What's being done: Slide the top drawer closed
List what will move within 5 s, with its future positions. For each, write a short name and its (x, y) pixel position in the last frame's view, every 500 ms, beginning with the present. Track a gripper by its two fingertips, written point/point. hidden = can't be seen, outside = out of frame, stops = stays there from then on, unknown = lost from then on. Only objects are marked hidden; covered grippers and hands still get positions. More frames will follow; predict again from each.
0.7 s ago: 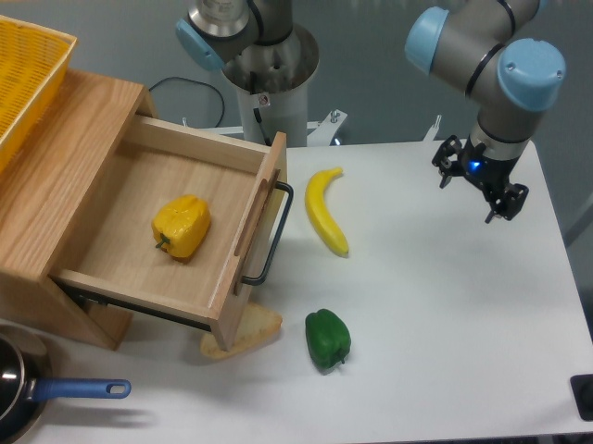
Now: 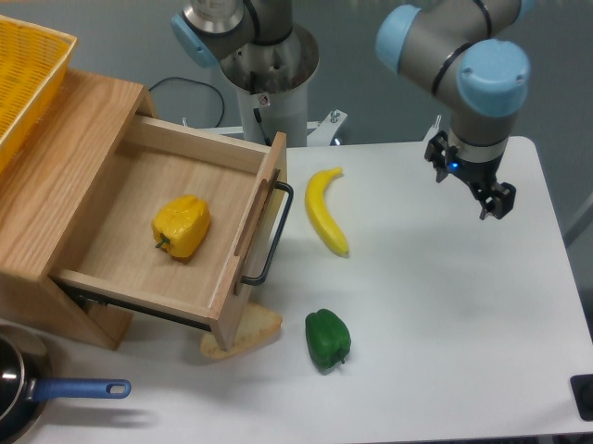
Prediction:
wooden drawer with black handle: (176, 227) (176, 227) (176, 227) (176, 227) (176, 227) (176, 227) (174, 226) (164, 224) (155, 221) (131, 215) (108, 208)
yellow bell pepper: (182, 227) (182, 227) (182, 227) (182, 227) (182, 227) (182, 227) (180, 226) (170, 224) (161, 221) (139, 215) (118, 210)
gripper: (482, 214)/(441, 181) (465, 216)/(422, 185) (446, 220)/(397, 198) (408, 235)/(377, 224) (362, 233)/(347, 228) (328, 231)/(319, 228) (302, 227)/(301, 227) (288, 230)/(287, 229) (269, 228)/(268, 227) (241, 228)/(240, 227) (219, 224)/(217, 223)

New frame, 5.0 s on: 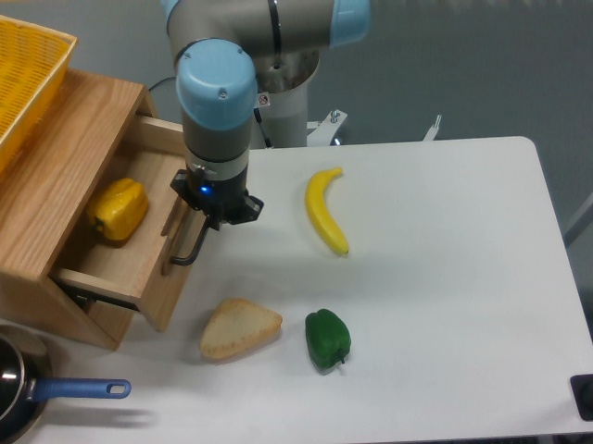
wooden drawer with black handle: (108, 208) (90, 204) (73, 199) (59, 195) (48, 192) (37, 190) (31, 188) stops
yellow bell pepper: (118, 210) (101, 206) (84, 202) hidden hidden hidden hidden hidden hidden hidden hidden
gripper: (219, 224)/(217, 223) (195, 222)/(193, 221) (178, 221)/(176, 220) (167, 218)/(165, 217) (154, 216)/(152, 215) (140, 219)/(137, 217) (131, 221)/(129, 220) (132, 224)/(130, 222) (191, 233)/(188, 232) (313, 232)/(297, 226) (440, 212)/(394, 192)

